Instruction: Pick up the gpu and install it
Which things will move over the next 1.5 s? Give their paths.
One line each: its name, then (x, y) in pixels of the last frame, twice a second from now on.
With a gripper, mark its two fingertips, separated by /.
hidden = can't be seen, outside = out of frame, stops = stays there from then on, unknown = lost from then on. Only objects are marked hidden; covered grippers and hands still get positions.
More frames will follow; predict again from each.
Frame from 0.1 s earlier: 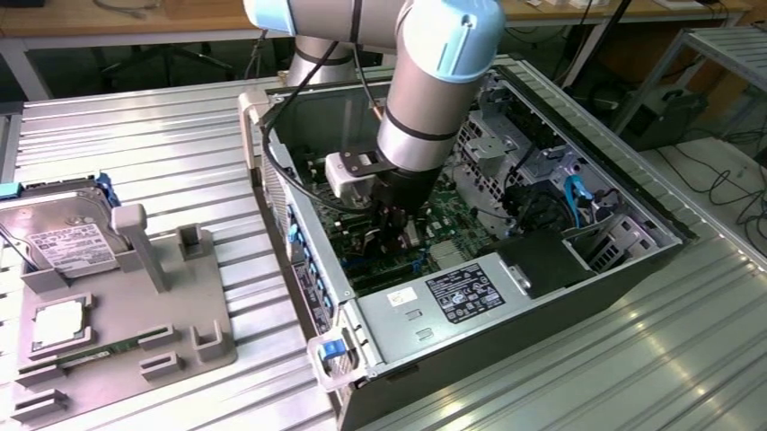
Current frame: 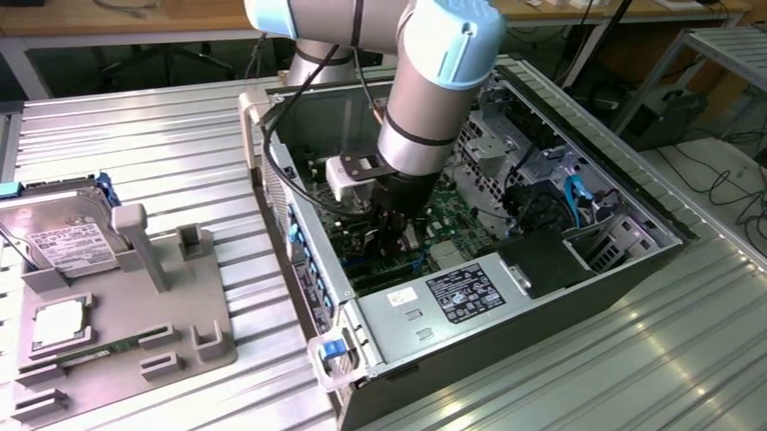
small dark graphics card: (383, 248) (386, 242) (389, 234) (392, 225)
gripper: (375, 245)/(380, 256) (376, 237)/(383, 252) (379, 226)/(386, 241) (381, 215)/(389, 231)

